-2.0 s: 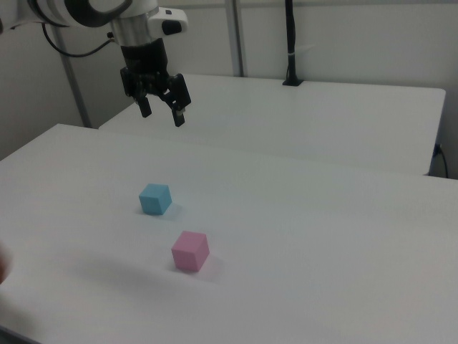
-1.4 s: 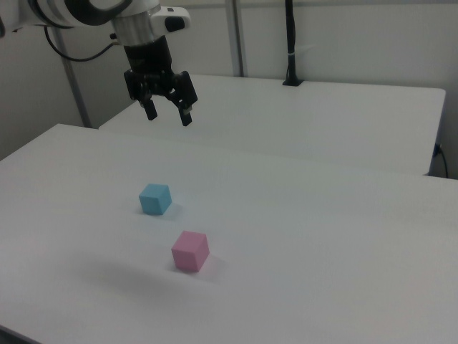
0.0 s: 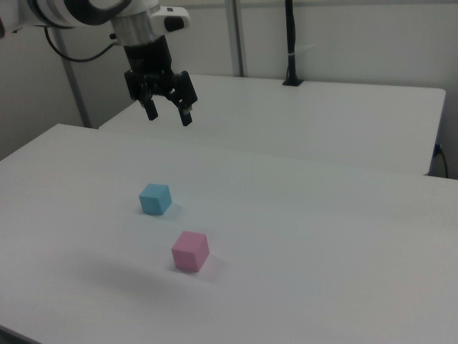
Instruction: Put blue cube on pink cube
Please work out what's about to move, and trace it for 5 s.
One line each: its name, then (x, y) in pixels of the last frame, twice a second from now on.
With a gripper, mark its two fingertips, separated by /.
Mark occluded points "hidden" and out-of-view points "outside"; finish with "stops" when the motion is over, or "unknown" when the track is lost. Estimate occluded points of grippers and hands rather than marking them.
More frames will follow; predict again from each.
blue cube: (155, 199) (155, 199) (155, 199) (155, 199) (155, 199) (155, 199) (155, 199) (155, 199) (155, 199) (155, 199) (155, 187)
gripper: (188, 124)/(156, 119) (188, 124)/(156, 119) (187, 124)/(156, 119) (186, 127)/(155, 122) (177, 134)/(146, 130) (175, 151)/(144, 147) (174, 162)/(145, 159) (164, 180)/(137, 176) (162, 190)/(135, 187) (164, 196)/(138, 193) (160, 197)/(144, 195)

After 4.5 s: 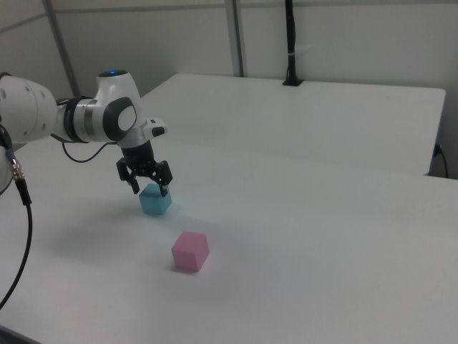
blue cube: (155, 199) (155, 186) (155, 174) (157, 165) (159, 160) (163, 186) (173, 207) (185, 226) (187, 231) stops
gripper: (164, 196)/(138, 193) (160, 197)/(143, 195) (160, 172)/(143, 170) (171, 161)/(154, 158) (169, 158)/(148, 156) (171, 186)/(151, 182) (185, 208)/(166, 204) (195, 226)/(176, 222) (195, 231)/(176, 227) (201, 228)/(169, 223) (189, 191)/(163, 181)

